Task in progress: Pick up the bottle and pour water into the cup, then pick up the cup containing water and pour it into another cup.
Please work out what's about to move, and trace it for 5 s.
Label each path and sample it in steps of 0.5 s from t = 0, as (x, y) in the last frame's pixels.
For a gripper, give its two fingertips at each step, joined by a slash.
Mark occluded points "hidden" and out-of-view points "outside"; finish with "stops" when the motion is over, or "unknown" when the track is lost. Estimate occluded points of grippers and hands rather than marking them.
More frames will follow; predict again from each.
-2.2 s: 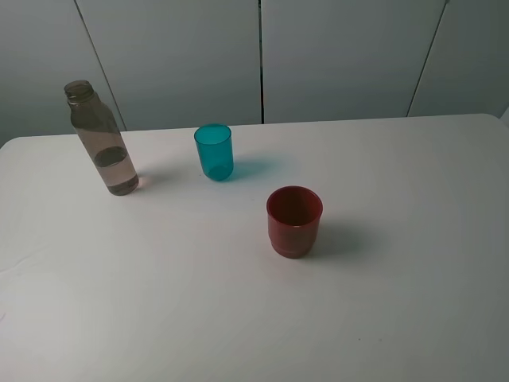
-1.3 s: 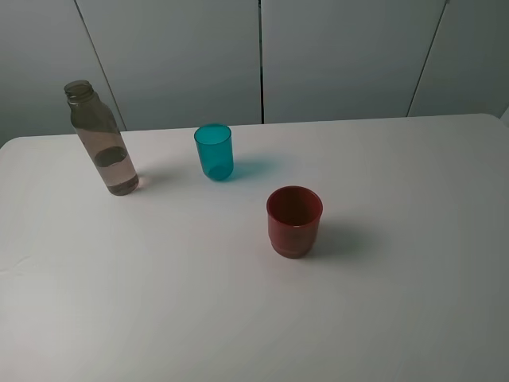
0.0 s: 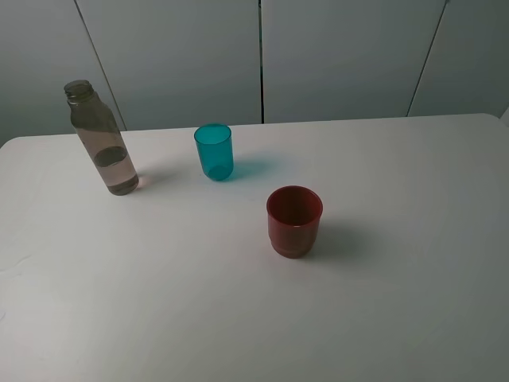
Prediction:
black robot gripper: outside outside (26, 153)/(0, 145) (63, 154)/(9, 146) (88, 159)/(38, 150) (101, 159)/(55, 152) (112, 158)/(69, 150) (120, 161)/(80, 153) (128, 155)/(88, 148) (135, 151)/(95, 144) (137, 152)/(97, 144)

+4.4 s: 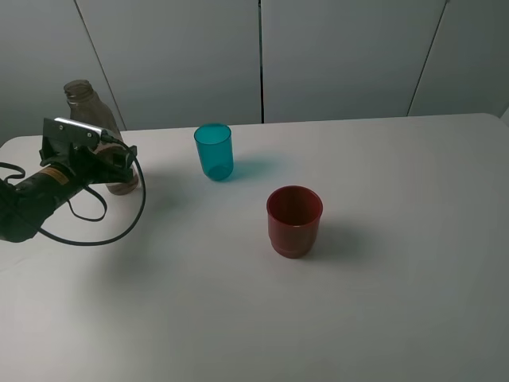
smoky transparent bottle: (102, 140) (102, 140) (102, 140) (105, 140) (108, 139) (110, 136) (118, 131) (127, 125) (133, 121) (134, 118) (136, 115)
black robot gripper: (134, 151)/(95, 144) (136, 152)/(97, 144) (138, 153)/(99, 144) (138, 154)/(101, 144) (137, 153)/(102, 144) (139, 151)/(104, 141) (144, 149)/(110, 135) (149, 147)/(116, 130) (153, 145)/(121, 124) (154, 142)/(123, 120) (155, 139)/(125, 116)

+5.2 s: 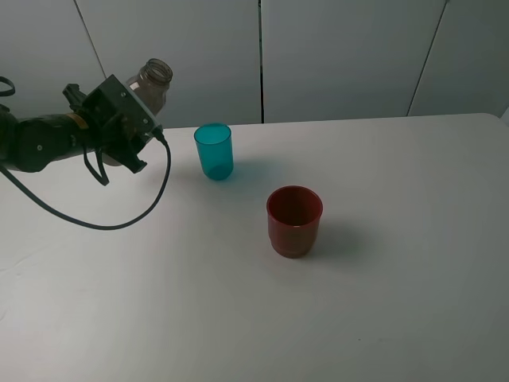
smoky transparent bottle: (135, 115) (134, 115) (135, 123) (137, 124) (140, 126) (141, 128) (140, 129) (138, 130) (139, 125) (139, 121) (139, 117)
black robot gripper: (153, 138)/(124, 115) (150, 139)/(124, 115) (146, 147)/(125, 121) (146, 149)/(128, 121) (146, 150)/(131, 122) (145, 151)/(133, 122) (144, 153)/(133, 122) (143, 152)/(134, 121) (141, 146)/(135, 116) (141, 142)/(137, 111) (141, 138)/(139, 107)

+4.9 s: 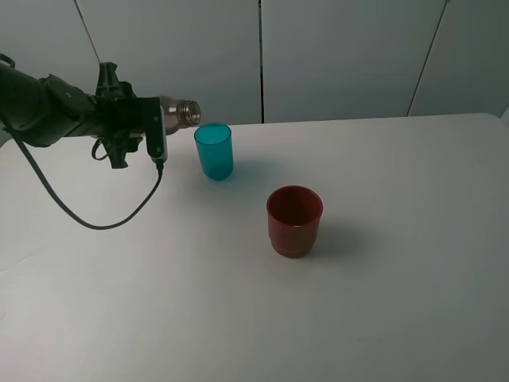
smoky transparent bottle: (139, 118) (139, 114) (139, 110) (142, 107) (144, 105) (146, 102) (144, 100) (142, 100) (141, 104) stops
black robot gripper: (141, 138)/(138, 107) (140, 134)/(139, 103) (139, 130)/(140, 99) (140, 127)/(143, 95) (142, 124)/(146, 91) (143, 121)/(149, 88) (140, 119)/(147, 85) (136, 118)/(146, 83) (132, 122)/(147, 85) (130, 122)/(146, 85) (128, 121)/(146, 84)

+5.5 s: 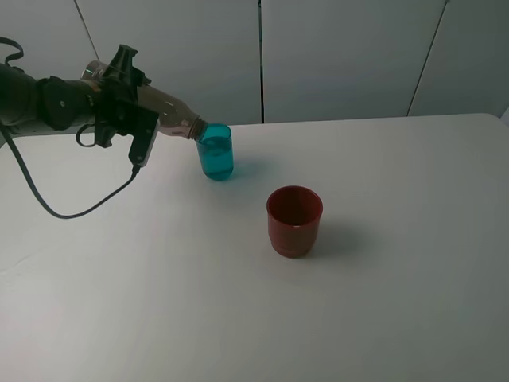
smoky transparent bottle: (142, 103) (138, 98) (133, 74) (122, 55) (101, 47) (66, 54) (48, 72) (65, 108) (89, 118) (107, 121) (110, 122)
black robot gripper: (134, 119)/(149, 83) (132, 115)/(143, 79) (133, 95)/(123, 62) (133, 79)/(105, 53) (129, 70)/(86, 55) (105, 76)/(56, 66) (89, 90)/(40, 88) (101, 126)/(55, 124) (118, 131)/(76, 130) (131, 132)/(93, 132) (133, 132)/(96, 132)

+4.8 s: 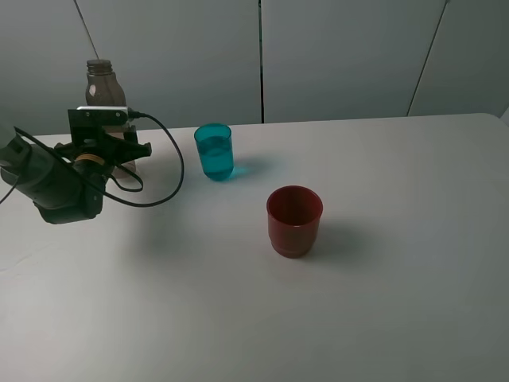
black robot gripper: (134, 132)/(97, 132) (132, 133)/(95, 133) (132, 136)/(93, 136) (135, 140)/(92, 140) (138, 145)/(90, 145) (137, 149)/(85, 149) (125, 149)/(75, 148) (144, 153)/(93, 147) (181, 164)/(134, 153) (201, 163)/(160, 151) (216, 163)/(178, 151)

